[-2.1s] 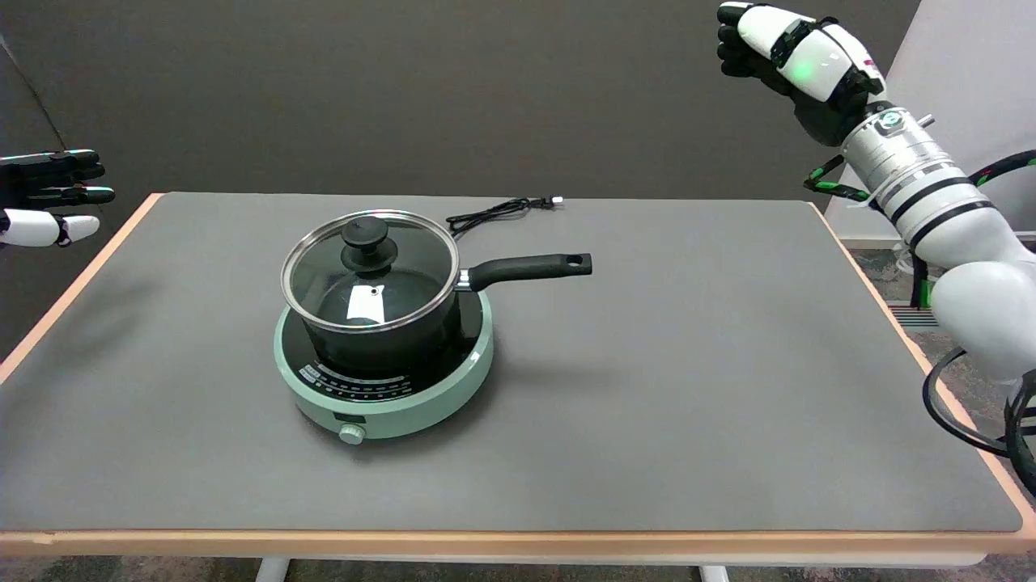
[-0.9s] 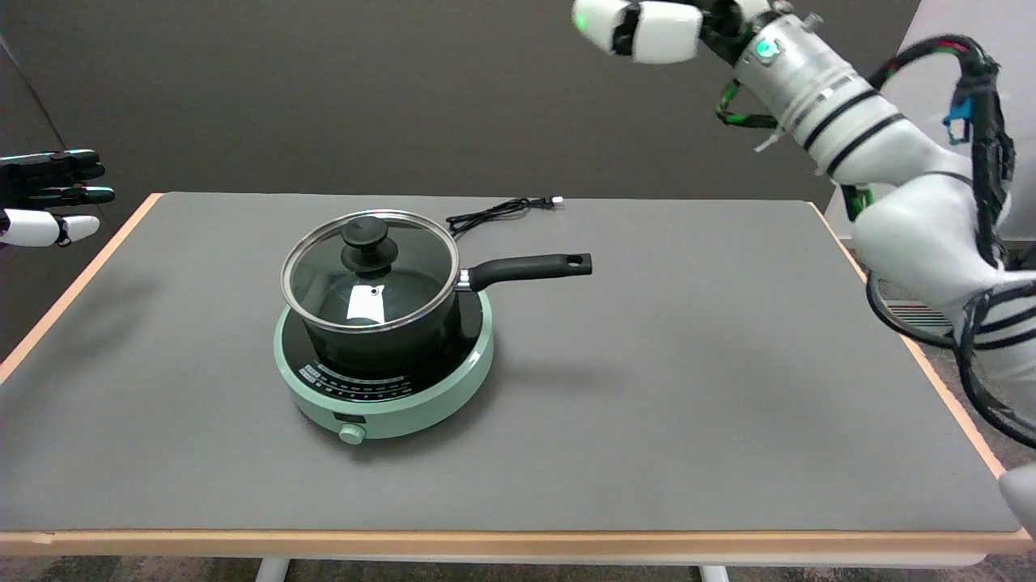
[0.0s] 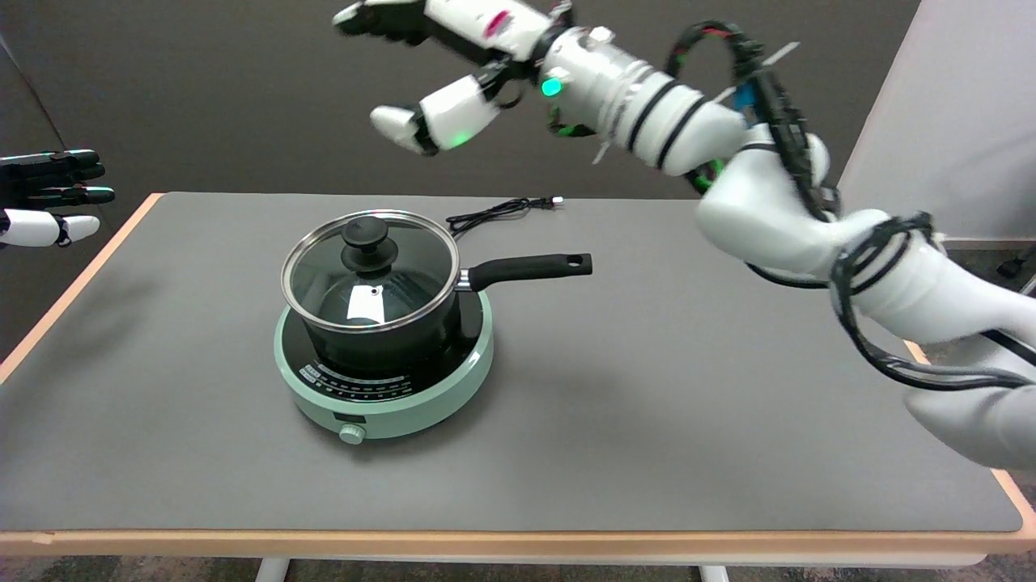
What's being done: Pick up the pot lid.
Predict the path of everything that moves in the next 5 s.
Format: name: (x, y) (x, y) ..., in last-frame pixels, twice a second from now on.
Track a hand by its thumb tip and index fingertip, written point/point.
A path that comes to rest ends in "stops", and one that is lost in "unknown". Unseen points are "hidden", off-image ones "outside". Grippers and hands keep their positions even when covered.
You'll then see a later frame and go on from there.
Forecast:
right robot hand: (372, 118)/(335, 24) (298, 176)/(252, 91) (275, 225)/(226, 148) (296, 265)/(241, 192) (325, 255)/(263, 183) (348, 255)/(286, 190) (364, 261)/(309, 201) (372, 266)/(325, 214) (370, 269)/(327, 227) (368, 265)/(325, 226) (369, 261)/(330, 225)

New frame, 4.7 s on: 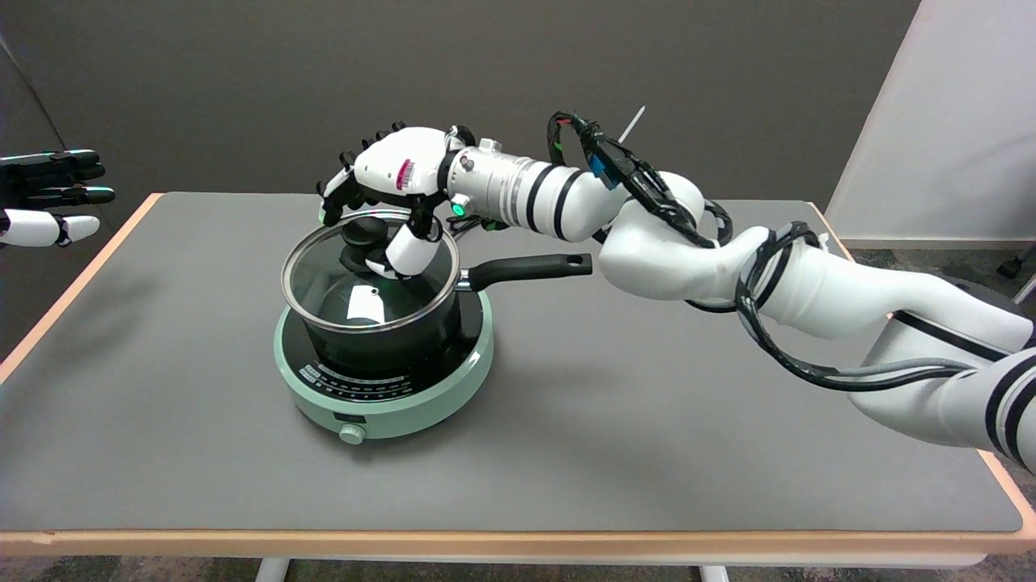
right robot hand: (367, 262)/(325, 223) (369, 260)/(333, 226) (367, 259)/(333, 230) (365, 262)/(333, 233) (363, 261)/(337, 236) (358, 261)/(361, 236) (355, 262)/(364, 237) (351, 261)/(350, 238) (345, 260)/(334, 240) (338, 260)/(317, 245) (337, 256)/(312, 247)

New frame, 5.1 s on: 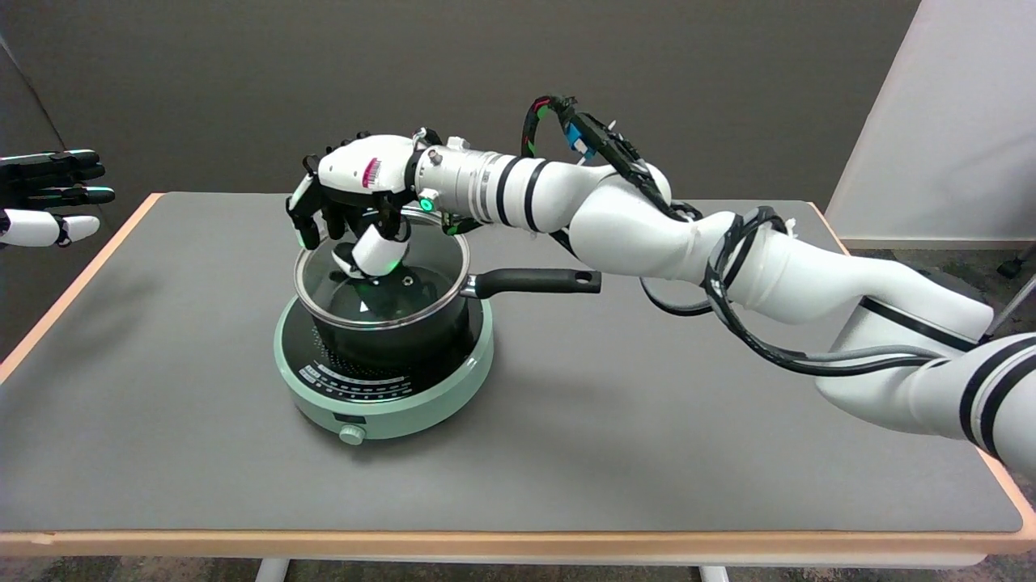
right robot hand: (335, 254)/(309, 247) (338, 265)/(300, 238) (351, 255)/(304, 222) (363, 254)/(318, 221) (376, 253)/(331, 220) (385, 252)/(343, 220) (392, 255)/(346, 223) (390, 262)/(342, 228) (382, 259)/(359, 231) stops

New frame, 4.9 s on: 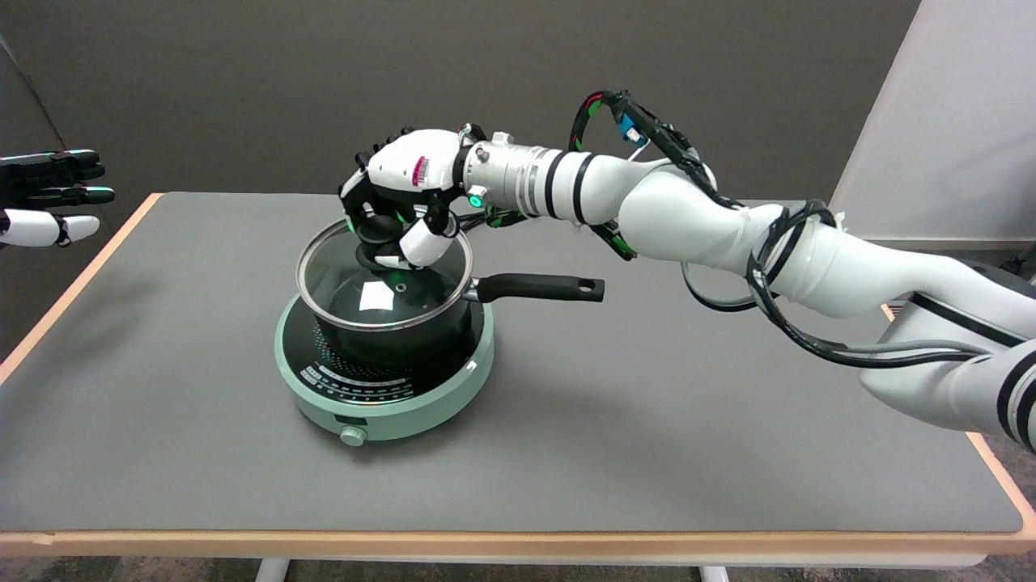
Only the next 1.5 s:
glass pot lid with black knob: (385, 268) (382, 268) (369, 246) (367, 231)
right robot hand: (376, 259)/(361, 231) (374, 259)/(356, 230) (390, 254)/(350, 222) (390, 241)/(350, 207)

